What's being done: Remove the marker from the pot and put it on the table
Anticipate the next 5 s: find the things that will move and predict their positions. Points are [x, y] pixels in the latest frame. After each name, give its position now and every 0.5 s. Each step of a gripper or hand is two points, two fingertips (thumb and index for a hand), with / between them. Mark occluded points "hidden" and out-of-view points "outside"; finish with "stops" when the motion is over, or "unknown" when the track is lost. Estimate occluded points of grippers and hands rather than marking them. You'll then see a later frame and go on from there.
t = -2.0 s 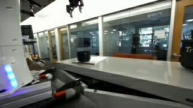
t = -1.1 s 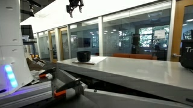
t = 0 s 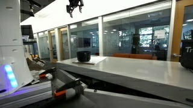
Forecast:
human hand on the right: outside outside outside outside outside outside outside outside [45, 50]/[46, 52] [50, 52]/[51, 53] [55, 52]/[56, 54]
gripper: [81, 13]/[72, 17] [80, 14]/[71, 18] [80, 23]/[72, 26] [82, 29]/[74, 32] [83, 32]/[75, 34] [85, 38]/[77, 40] [86, 42]/[79, 43] [86, 46]/[78, 47] [87, 47]/[80, 48] [89, 49]/[83, 50] [85, 50]/[79, 51]

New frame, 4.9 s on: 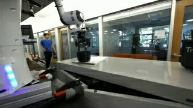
black and white marker: hidden hidden hidden hidden hidden hidden hidden hidden hidden [86, 48] [91, 43]
human hand on the left: [46, 50]/[46, 51] [53, 49]/[54, 51] [58, 52]/[58, 54] [68, 52]/[68, 53] outside [123, 55]/[124, 57] [169, 60]/[171, 61] outside outside outside outside
human hand on the right: [55, 53]/[56, 54] [58, 51]/[58, 52] [70, 55]/[71, 57] [76, 55]/[76, 56] outside outside [179, 57]/[180, 59] outside outside outside outside
gripper: [86, 50]/[79, 51] [86, 51]/[80, 51] [86, 52]/[80, 53] [85, 54]/[79, 55] [85, 55]/[79, 55] [85, 55]/[79, 56] [84, 56]/[80, 57] [83, 57]/[81, 57] [83, 56]/[81, 56] [84, 46]/[83, 47] [86, 40]/[84, 41]

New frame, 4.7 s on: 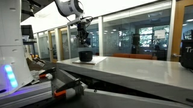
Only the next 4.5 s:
black and white marker: [86, 45] [93, 42] [100, 40] [107, 39] [110, 48] [109, 56] [107, 59] [107, 60] [106, 61] [106, 62]
gripper: [84, 44]/[83, 45] [88, 38]/[87, 39] [97, 36]/[95, 36] [105, 39]/[104, 40] [109, 47]/[107, 48] [107, 56]/[105, 57] [106, 60]/[104, 60] [106, 60]/[102, 60] [108, 58]/[100, 58] [110, 48]/[102, 49]

